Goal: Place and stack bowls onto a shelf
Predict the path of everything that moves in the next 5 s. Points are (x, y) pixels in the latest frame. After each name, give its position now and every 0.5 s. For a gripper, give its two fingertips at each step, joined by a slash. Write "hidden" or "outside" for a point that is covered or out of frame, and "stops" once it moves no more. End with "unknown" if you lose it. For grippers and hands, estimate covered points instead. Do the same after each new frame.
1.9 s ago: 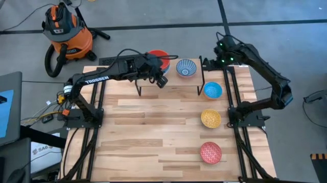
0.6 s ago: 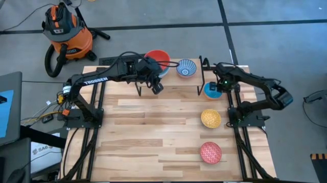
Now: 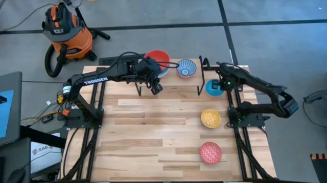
light blue bowl: (215, 88) (217, 78) (213, 70) (205, 71) (196, 72) (194, 71) (194, 68) (195, 61) (192, 60) (188, 64) (186, 67)
robot's left gripper: (159, 76)/(160, 79) (164, 73)/(166, 76) (179, 69)/(181, 73) (188, 70)/(189, 74) (186, 67)/(188, 71) (185, 64)/(188, 67) (185, 64)/(187, 67) (183, 62)/(185, 65) (176, 52)/(179, 55) (166, 55)/(169, 58) (165, 57)/(168, 60)
robot's right gripper: (222, 90)/(222, 90) (226, 79)/(226, 79) (220, 67)/(221, 67) (205, 68)/(206, 68) (204, 66)/(205, 66) (204, 67)/(205, 66) (203, 64)/(204, 64) (202, 58)/(203, 57) (200, 53)/(201, 53) (194, 61)/(194, 60) (191, 64)/(192, 64)

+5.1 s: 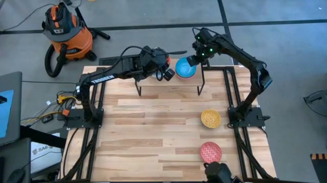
pink patterned bowl: (211, 152) (211, 152) (211, 152) (211, 152) (211, 152) (211, 152) (211, 152) (211, 152) (210, 151) (207, 150) (201, 147)
robot's left gripper: (165, 57)/(168, 60) (163, 60)/(165, 63) (162, 64)/(165, 66) (163, 67)/(166, 69) (177, 90)/(180, 93) (202, 133)/(203, 135) (202, 142)/(204, 145) (201, 139)/(205, 145) (199, 141)/(202, 147) (199, 140)/(202, 144) (194, 139)/(197, 142)
robot's right gripper: (190, 64)/(193, 64) (187, 54)/(190, 53) (186, 59)/(188, 58) (190, 58)/(192, 56) (206, 71)/(208, 70) (212, 78)/(214, 77) (213, 87)/(215, 85) (210, 93)/(213, 91) stops

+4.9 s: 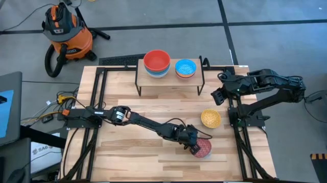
pink patterned bowl: (201, 147) (200, 146) (198, 145) (197, 144) (189, 141) (184, 126) (183, 97) (185, 90) (187, 83) (185, 80) (183, 84)
robot's left gripper: (194, 139)/(197, 143) (192, 134)/(194, 138) (191, 132)/(193, 136) (188, 134)/(191, 138) (185, 135)/(186, 135) (180, 118)/(180, 118) (175, 85)/(175, 85) (175, 71)/(175, 71) (178, 68)/(179, 68) (179, 70)/(179, 70) (180, 74)/(180, 75)
robot's right gripper: (212, 94)/(214, 93) (213, 94)/(215, 92) (213, 94)/(215, 92) (212, 94)/(215, 92) (213, 94)/(215, 92) (217, 95)/(219, 92) (198, 90)/(199, 87) (190, 78)/(193, 71) (193, 76)/(195, 70) (194, 91)/(193, 85) (192, 93)/(189, 88)

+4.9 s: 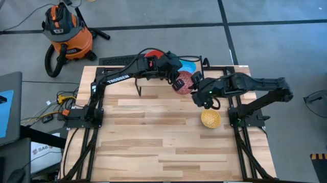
pink patterned bowl: (183, 83) (182, 88) (183, 91) (185, 92) (184, 87) (184, 67) (182, 62) (185, 61) (185, 63) stops
robot's left gripper: (180, 74)/(180, 74) (180, 80)/(180, 80) (182, 83)/(182, 83) (184, 83)/(185, 84) (181, 71)/(183, 74) (167, 55)/(172, 60) (158, 56)/(164, 61) (158, 55)/(163, 61) (157, 52)/(163, 58) (158, 51)/(164, 57) (157, 49)/(162, 55)
robot's right gripper: (191, 92)/(189, 87) (191, 95)/(189, 92) (190, 99)/(189, 98) (191, 100)/(190, 100) (189, 98)/(189, 97) (186, 80)/(186, 79) (182, 73)/(182, 72) (184, 71)/(184, 70) (184, 73)/(184, 73) (183, 74)/(183, 72) (185, 71)/(186, 65)

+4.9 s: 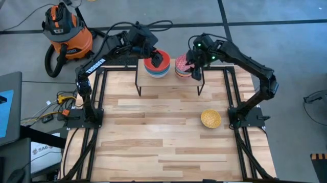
yellow patterned bowl: (211, 118) (211, 118) (211, 118) (211, 118) (211, 118) (211, 118) (211, 118) (206, 119) (200, 120) (194, 118) (192, 102)
robot's left gripper: (157, 50)/(163, 55) (160, 55)/(165, 61) (164, 53)/(168, 60) (168, 61)/(171, 68) (175, 82)/(178, 89) (186, 99)/(190, 104) (178, 113)/(183, 118) stops
robot's right gripper: (184, 73)/(185, 66) (189, 64)/(190, 61) (188, 67)/(190, 65) (192, 66)/(193, 63) (206, 93)/(208, 91) (218, 109)/(222, 106) (214, 112)/(218, 109) (214, 115)/(216, 114) (207, 115)/(207, 115) (198, 118)/(199, 118) (194, 114)/(195, 114)

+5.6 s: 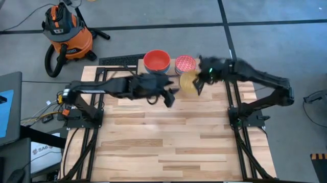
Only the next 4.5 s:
yellow patterned bowl: (190, 82) (189, 56) (189, 59) (187, 61) stops
robot's left gripper: (176, 84)/(180, 91) (165, 67)/(171, 74) (162, 70)/(167, 76) (161, 70)/(166, 77) (160, 70)/(166, 77) (158, 72)/(164, 78) (159, 71)/(164, 77) (158, 71)/(164, 77) (161, 64)/(167, 71) (170, 81)/(171, 83)
robot's right gripper: (195, 78)/(196, 78) (196, 52)/(197, 52) (195, 54)/(196, 54) (192, 58)/(193, 57) (189, 53)/(193, 51) (186, 46)/(188, 43) (183, 51)/(185, 48) (181, 53)/(183, 50) (188, 55)/(189, 52) (192, 87)/(192, 85)

